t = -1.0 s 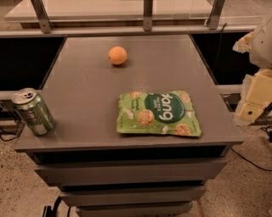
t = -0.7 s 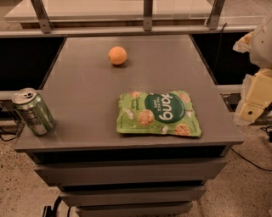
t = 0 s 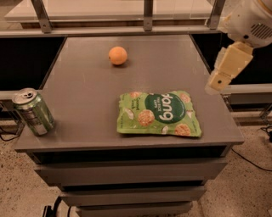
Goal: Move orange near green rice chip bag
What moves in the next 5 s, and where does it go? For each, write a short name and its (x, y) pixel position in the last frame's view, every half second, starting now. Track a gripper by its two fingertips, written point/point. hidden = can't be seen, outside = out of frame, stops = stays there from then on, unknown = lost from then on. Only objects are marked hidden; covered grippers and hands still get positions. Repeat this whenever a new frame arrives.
robot gripper: (210, 91)/(218, 28) (180, 63)/(199, 12) (156, 50)/(179, 8) (138, 54)/(159, 16) (120, 57)/(139, 24) (111, 61)/(127, 29) (106, 65)/(121, 33) (105, 68)/(119, 36) (105, 70)/(118, 38) (106, 68)/(117, 43) (110, 65)/(117, 48)

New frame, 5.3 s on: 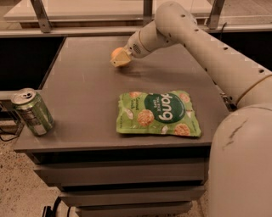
orange: (121, 57) (132, 57) (146, 64) (161, 73) (182, 82) (202, 90) (218, 99) (216, 104) (211, 106) (205, 107) (202, 109)
robot gripper: (112, 63)/(117, 52) (124, 65)/(128, 52) (137, 72)/(142, 58) (152, 82)/(157, 67) (172, 91)/(177, 75) (193, 100)/(197, 83) (207, 110)/(212, 90) (207, 117)/(211, 94) (203, 120)/(206, 96) (197, 121)/(200, 97) (194, 122)/(196, 99)

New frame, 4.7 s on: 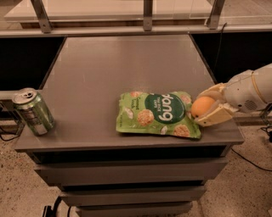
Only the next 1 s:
orange: (204, 108) (205, 109) (212, 109)
robot gripper: (196, 122)/(198, 98) (194, 124)/(197, 96) (195, 130)/(199, 89)

